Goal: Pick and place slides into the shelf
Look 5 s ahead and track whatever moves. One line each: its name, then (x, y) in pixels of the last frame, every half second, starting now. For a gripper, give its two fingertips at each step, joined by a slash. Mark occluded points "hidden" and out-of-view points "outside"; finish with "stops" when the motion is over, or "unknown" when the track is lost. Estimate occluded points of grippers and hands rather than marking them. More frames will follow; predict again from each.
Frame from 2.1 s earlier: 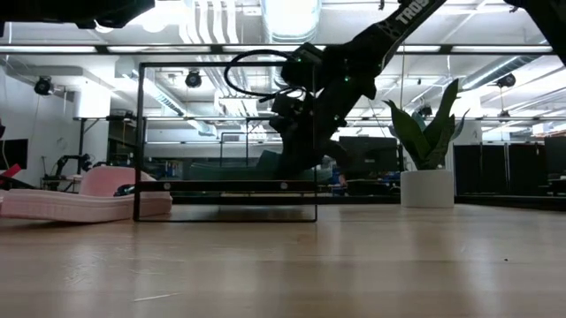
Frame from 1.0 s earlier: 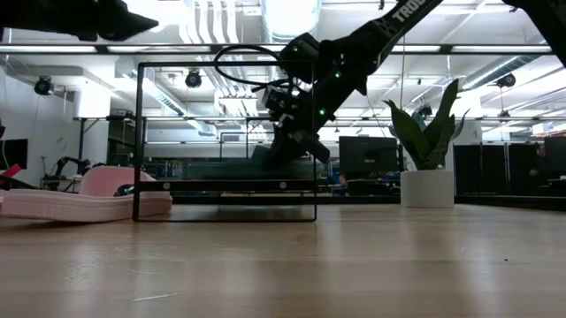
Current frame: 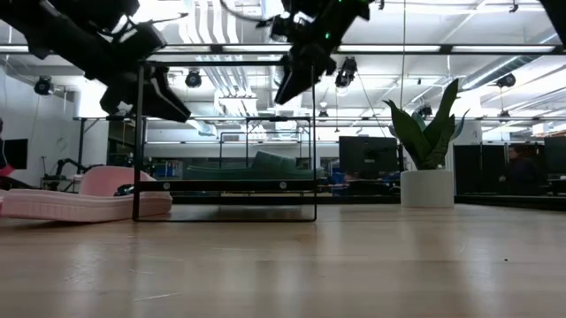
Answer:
green slide sandal: (250, 170) (250, 170) (250, 170) (262, 170) (263, 170) (264, 170) (264, 170) (261, 170) stops
robot's left gripper: (186, 111)/(183, 115) (187, 139)/(187, 139) (194, 169)/(194, 169) (204, 177)/(204, 177) (205, 165)/(205, 165) (204, 142)/(204, 142) (205, 146)/(205, 146) (205, 146)/(205, 146) (205, 144)/(205, 144) (204, 144)/(204, 144) (200, 125)/(200, 125)
robot's right gripper: (279, 102)/(275, 101) (288, 74)/(285, 74) (291, 82)/(288, 81) (293, 86)/(290, 85) (306, 98)/(303, 99) (304, 151)/(303, 151) (305, 170)/(305, 170) (309, 174)/(309, 174) (311, 174)/(311, 174) (311, 173)/(311, 173) (315, 163)/(314, 160)

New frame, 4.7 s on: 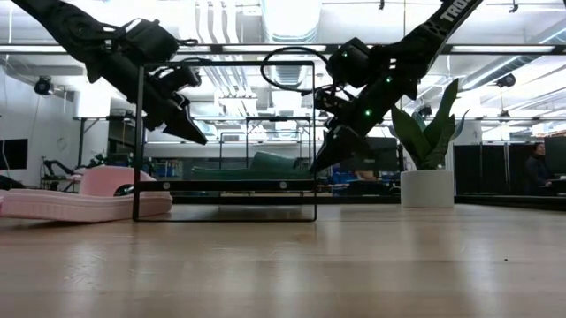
pink slide sandal: (88, 197) (88, 197) (88, 197) (88, 197) (88, 193) (88, 170) (103, 108) (119, 66) (168, 33) (208, 20) (224, 15)
robot's left gripper: (203, 140)/(203, 140) (194, 116)/(193, 115) (146, 115)/(141, 113) (120, 151)/(113, 152) (113, 177)/(105, 183) (112, 168)/(112, 168) (90, 110)/(90, 110) (121, 75)/(121, 75) (171, 51)/(171, 51) (216, 30)/(216, 30) (230, 26)/(230, 26)
robot's right gripper: (310, 171)/(310, 170) (323, 145)/(322, 143) (333, 112)/(331, 111) (333, 124)/(331, 123) (333, 125)/(331, 123) (334, 125)/(331, 124) (317, 109)/(316, 106) (295, 63)/(294, 59) outside (254, 15)/outside (250, 9)/outside

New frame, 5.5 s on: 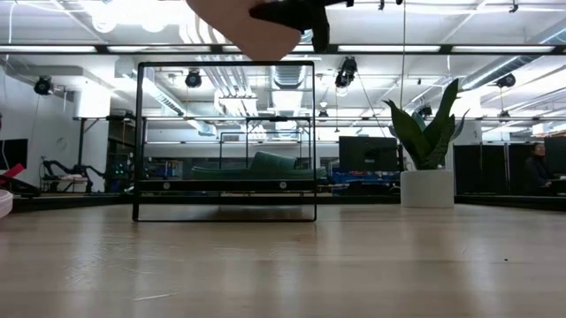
pink slide sandal: (239, 11) (249, 6) (259, 1) hidden hidden hidden hidden hidden hidden (277, 11) (277, 10)
robot's left gripper: (245, 17)/(245, 17) (248, 13)/(248, 13) outside outside outside outside outside outside (193, 3)/(193, 4) (208, 20)/(208, 22) (218, 21)/(217, 22)
robot's right gripper: (251, 12)/outside (252, 13)/(251, 7) outside outside outside outside outside outside outside outside outside

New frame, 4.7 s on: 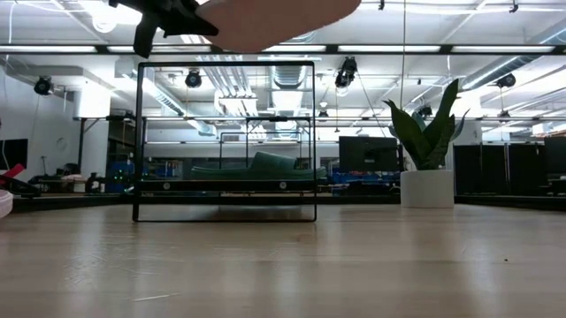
pink slide sandal: (277, 11) (276, 9) (276, 8) (270, 40) (263, 80) (256, 120) (253, 140) (251, 155) (250, 164) stops
robot's left gripper: (215, 24)/(215, 25) (216, 16)/(216, 18) (214, 15)/(214, 17) (182, 15)/(178, 16) outside outside (158, 6)/(151, 2) outside (155, 3)/outside (156, 4)/outside (160, 2)/outside
robot's right gripper: outside outside outside (252, 28)/(252, 28) (247, 75)/(247, 75) (238, 104)/(238, 104) (230, 122)/(230, 122) (223, 142)/(223, 142) (228, 149)/(227, 147) (242, 157)/(232, 147) (255, 149)/(244, 138)

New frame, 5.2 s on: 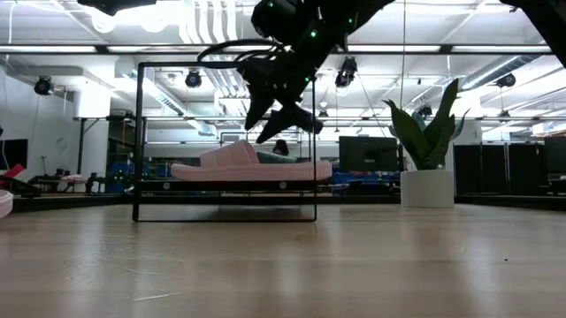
robot's left gripper: (160, 5)/outside (162, 20)/(157, 9) (133, 79)/(127, 64) (15, 113)/outside outside outside outside outside outside outside outside
robot's right gripper: (257, 141)/(247, 129) (286, 109)/(278, 102) (315, 72)/(309, 68) (319, 67)/(314, 65) (317, 70)/(312, 68) (313, 64)/(308, 63) (315, 70)/(309, 69) (321, 83)/(315, 81) (304, 64)/(298, 62) (283, 2)/outside outside

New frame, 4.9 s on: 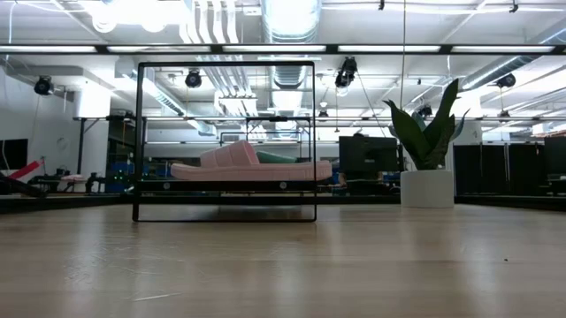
pink slide sandal: (251, 165) (253, 165) (267, 164) stops
pink slide sandal: hidden (93, 40) (150, 36) (160, 33) (169, 30) (193, 31) (215, 30) (228, 25) (240, 13) (252, 4) hidden
black metal shelf: (225, 142) (228, 142) (261, 140) (270, 140) stops
robot's left gripper: outside (54, 50)/(54, 50) (132, 37)/(132, 37) (132, 32)/(132, 32) (139, 38)/(139, 38) (168, 25)/(168, 25) (194, 35)/(194, 35) (201, 31)/(202, 31) outside outside outside

